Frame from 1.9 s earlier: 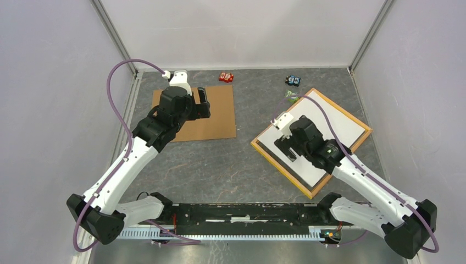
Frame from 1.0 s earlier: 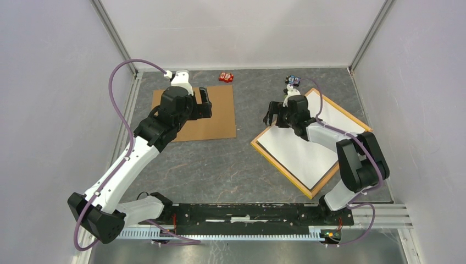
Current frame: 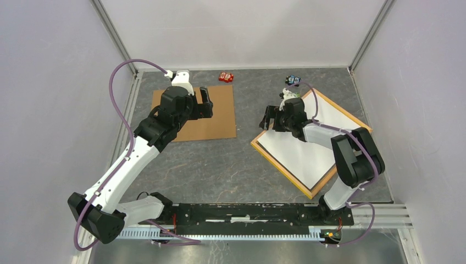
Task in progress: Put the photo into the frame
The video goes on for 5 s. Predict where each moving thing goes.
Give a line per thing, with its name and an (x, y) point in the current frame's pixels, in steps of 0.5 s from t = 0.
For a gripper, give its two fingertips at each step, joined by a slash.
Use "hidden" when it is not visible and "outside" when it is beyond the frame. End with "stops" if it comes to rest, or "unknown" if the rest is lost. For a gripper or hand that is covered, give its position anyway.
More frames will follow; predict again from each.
robot's left gripper: (189, 104)/(211, 103) (190, 105)/(212, 104) (190, 105)/(212, 104) (190, 105)/(212, 104) (191, 105)/(213, 104) (195, 107)/(216, 107) (165, 112)/(183, 103) (168, 134)/(182, 122) (170, 134)/(183, 121) (187, 138)/(200, 126) (187, 142)/(202, 131)
robot's right gripper: (260, 125)/(276, 125) (245, 132)/(260, 129) (244, 139)/(258, 136) (248, 148)/(263, 145) (257, 141)/(274, 137) (243, 144)/(260, 136) (233, 123)/(248, 120) (228, 116)/(240, 117) (225, 116)/(234, 119) (230, 124)/(237, 128) (240, 133)/(251, 134)

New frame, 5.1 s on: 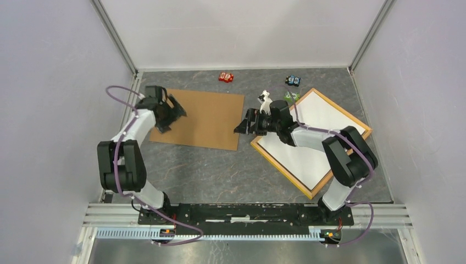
brown backing board: (199, 118) (199, 118) (199, 118) (199, 119) (209, 119) (221, 118) (229, 108) (231, 104) (235, 105) (235, 107) (260, 93)
robot's left gripper: (171, 128)/(185, 116) (151, 110)/(166, 100) (153, 116)/(167, 106) (157, 118)/(169, 106) (169, 127)/(180, 114) (182, 128)/(194, 116) (197, 130)/(209, 118) (204, 137)/(215, 124) (204, 141)/(216, 128) (201, 139)/(214, 127) (184, 112)/(201, 105)
robot's right gripper: (235, 130)/(247, 131) (232, 129)/(244, 131) (231, 126)/(242, 129) (228, 125)/(239, 129) (242, 129)/(253, 132) (253, 131)/(266, 133) (249, 93)/(258, 93) (230, 89)/(242, 90) (239, 96)/(254, 93) (253, 98)/(254, 98) (266, 82)/(266, 82)

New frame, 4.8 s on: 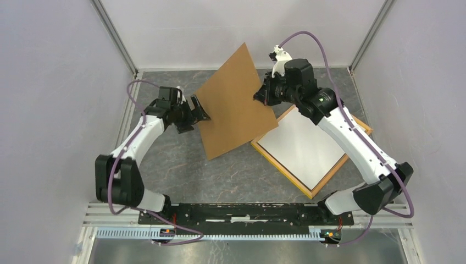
brown backing board: (236, 104) (300, 76) (322, 91) (322, 114) (324, 119) (324, 121) (325, 123) (324, 125) (321, 131) (316, 138) (312, 142)
robot's left gripper: (194, 127)/(209, 118) (178, 112)/(197, 105) (186, 121)/(204, 116) (188, 122)/(206, 118) (188, 123)/(206, 118) (188, 123)/(206, 118) (189, 123)/(207, 118) (189, 123)/(207, 118) (189, 124)/(207, 119) (190, 125)/(207, 120) (200, 129)/(216, 125)
robot's right gripper: (256, 95)/(256, 95) (306, 56)/(306, 56) (313, 91)/(313, 91) (317, 115)/(317, 115) (317, 121)/(317, 121) (317, 123)/(317, 123) (319, 125)/(319, 125) (319, 126)/(319, 126) (310, 139)/(319, 127) (291, 162)/(298, 141) (279, 148)/(298, 141)

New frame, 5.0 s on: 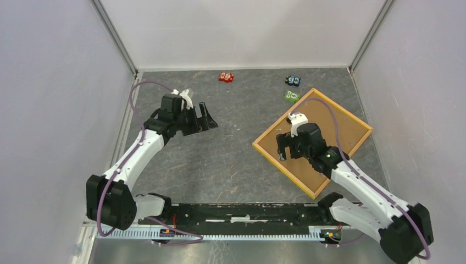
brown backing board: (312, 142) (312, 142) (305, 144) (277, 151) (277, 151) (277, 151) (257, 152) (240, 152) stops
wooden picture frame: (312, 142) (312, 142) (305, 144) (277, 151) (277, 151) (277, 151) (257, 152) (240, 152) stops
robot's left gripper: (201, 130)/(217, 125) (214, 148)/(228, 144) (208, 148)/(224, 143) (189, 145)/(207, 137) (211, 145)/(223, 139) (218, 145)/(229, 142) (205, 136)/(209, 136) (189, 133)/(192, 133) stops
robot's right gripper: (279, 149)/(298, 143) (278, 159)/(294, 156) (258, 165)/(271, 162) (215, 139)/(229, 137) (254, 157)/(268, 143) (278, 142)/(296, 134) (292, 138)/(312, 133) (288, 154)/(304, 149) (279, 161)/(292, 154) (282, 156)/(289, 153) (288, 154)/(288, 154)

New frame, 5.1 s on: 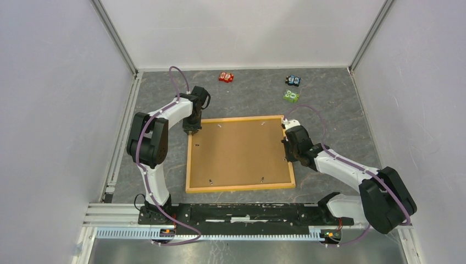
brown backing board: (240, 153) (240, 154) (240, 154) (240, 154) (240, 154) (238, 152) (229, 150) (229, 150) (229, 150) (230, 149) (237, 147)
wooden picture frame: (240, 153) (240, 154) (240, 154) (240, 154) (240, 154) (238, 152) (229, 150) (229, 150) (229, 150) (230, 149) (237, 147)
robot's left gripper: (190, 134)/(192, 134) (190, 134)/(193, 135) (191, 134)/(193, 135) (191, 134)/(193, 135) (190, 135)/(193, 135) (194, 129)/(196, 129) (193, 114)/(205, 115) (180, 146)/(200, 139) (194, 177)/(209, 164) (196, 173)/(209, 164) (194, 151)/(205, 146)
robot's right gripper: (288, 154)/(288, 154) (284, 158)/(295, 156) (287, 157)/(296, 157) (286, 158)/(295, 158) (289, 158)/(291, 158) (274, 165)/(288, 163) (257, 178)/(272, 172) (261, 136)/(276, 126) (256, 128)/(270, 121) (265, 135)/(277, 129) (274, 157)/(287, 151)

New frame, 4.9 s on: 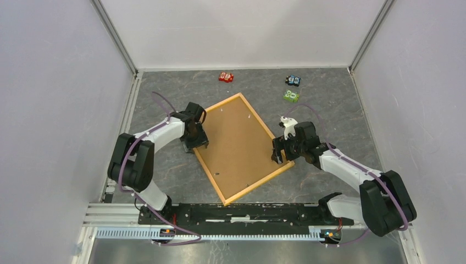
robot's left gripper: (194, 152)/(205, 147) (194, 153)/(204, 149) (196, 153)/(204, 150) (196, 153)/(204, 150) (196, 153)/(204, 150) (196, 153)/(204, 150) (196, 153)/(204, 150) (196, 153)/(204, 150) (196, 153)/(204, 150) (198, 151)/(207, 148) (202, 143)/(216, 140)
robot's right gripper: (272, 157)/(286, 151) (274, 154)/(287, 145) (274, 150)/(285, 143) (274, 146)/(281, 143) (279, 147)/(281, 146) (275, 150)/(284, 146) (276, 148)/(286, 147) (276, 147)/(286, 147) (280, 146)/(283, 146) (270, 154)/(285, 153) (270, 154)/(289, 148)

